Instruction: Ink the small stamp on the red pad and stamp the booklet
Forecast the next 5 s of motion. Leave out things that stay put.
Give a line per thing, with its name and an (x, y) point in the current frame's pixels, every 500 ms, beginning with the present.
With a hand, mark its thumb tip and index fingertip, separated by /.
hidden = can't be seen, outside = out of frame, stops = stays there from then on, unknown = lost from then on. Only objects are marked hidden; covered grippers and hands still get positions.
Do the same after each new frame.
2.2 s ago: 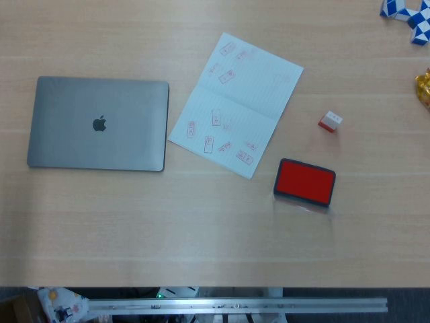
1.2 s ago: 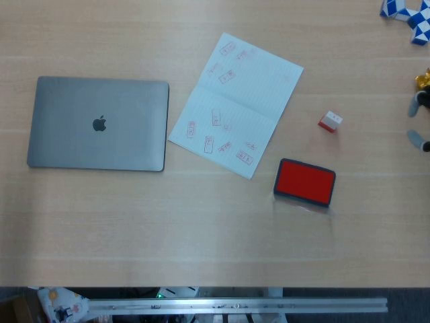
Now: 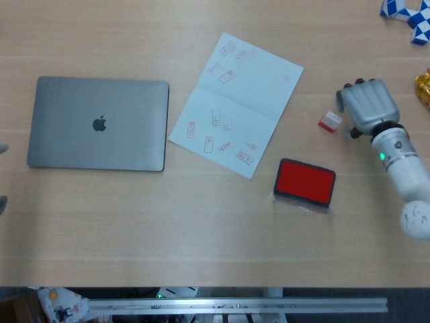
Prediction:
small white and red stamp: (330, 122) (327, 123) (324, 125) (324, 124) (322, 125) (316, 134) (313, 163) (315, 176) (315, 178) (316, 180) (315, 167)
right robot hand: (347, 132)/(341, 110) (334, 135)/(328, 114) (330, 129)/(328, 116) (327, 129)/(325, 117) (327, 128)/(325, 117) (321, 138)/(320, 128) (316, 167)/(313, 157) (318, 179)/(314, 170) (318, 182)/(314, 172) (319, 184)/(314, 174) (320, 171)/(316, 161)
left robot hand: (5, 199)/(6, 147) (3, 199)/(5, 147) (1, 201)/(2, 149) (1, 201)/(1, 150) (0, 202)/(0, 150) (1, 203)/(1, 151) (2, 204)/(3, 153) (0, 207)/(0, 155) outside outside outside

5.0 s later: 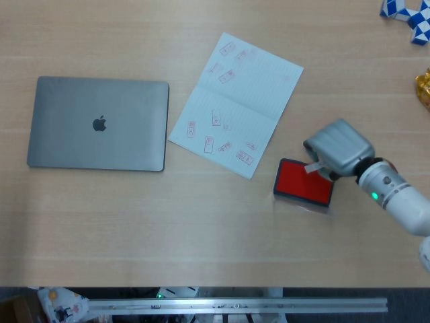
small white and red stamp: (315, 167) (306, 129) (290, 107) (280, 102) (278, 101) (276, 101) (276, 101) (279, 97) (286, 81) (281, 87) (279, 87)
right robot hand: (320, 171)/(316, 161) (312, 132)/(310, 121) (296, 112)/(294, 100) (285, 106)/(282, 95) (282, 104)/(279, 93) (280, 104)/(277, 93) (281, 103)/(278, 93) (284, 99)/(281, 89) (292, 85)/(289, 74) (286, 89)/(282, 79) (283, 90)/(279, 80)

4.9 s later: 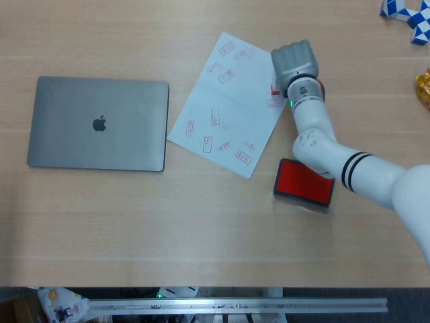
small white and red stamp: (279, 87) (279, 88) (277, 88) (276, 88) (280, 80) (310, 88) (335, 121) (332, 130) stops
right robot hand: (284, 90)/(279, 80) (282, 91)/(278, 80) (281, 92)/(277, 81) (279, 92)/(275, 81) (285, 84)/(282, 73) (316, 92)/(313, 80) (341, 124)/(339, 113) (338, 133)/(335, 122) (338, 133)/(333, 121) (340, 133)/(334, 119) (358, 117)/(347, 95)

